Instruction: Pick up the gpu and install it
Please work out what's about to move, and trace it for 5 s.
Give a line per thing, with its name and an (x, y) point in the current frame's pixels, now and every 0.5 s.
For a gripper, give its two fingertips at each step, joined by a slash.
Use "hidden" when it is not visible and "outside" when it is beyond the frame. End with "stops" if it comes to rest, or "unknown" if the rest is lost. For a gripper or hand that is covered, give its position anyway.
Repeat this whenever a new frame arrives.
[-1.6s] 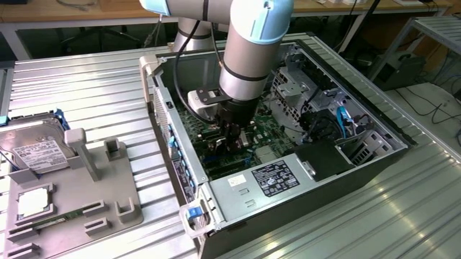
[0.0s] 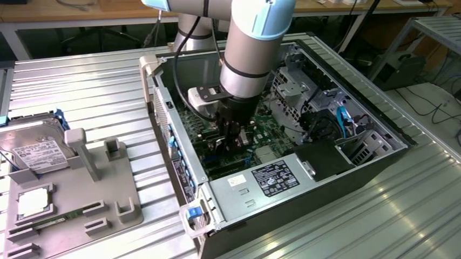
gripper: (223, 142)/(227, 151) (224, 136)/(229, 145) (225, 134)/(229, 143) (226, 137)/(227, 139) (227, 138)/(227, 138) stops

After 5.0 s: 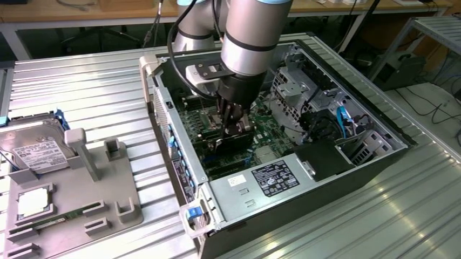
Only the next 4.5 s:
gripper: (225, 135)/(225, 136) (220, 137)/(221, 137) (213, 138)/(213, 138) (204, 139)/(204, 139) (197, 139)/(197, 139) (195, 137)/(195, 138) (191, 137)/(191, 137) stops

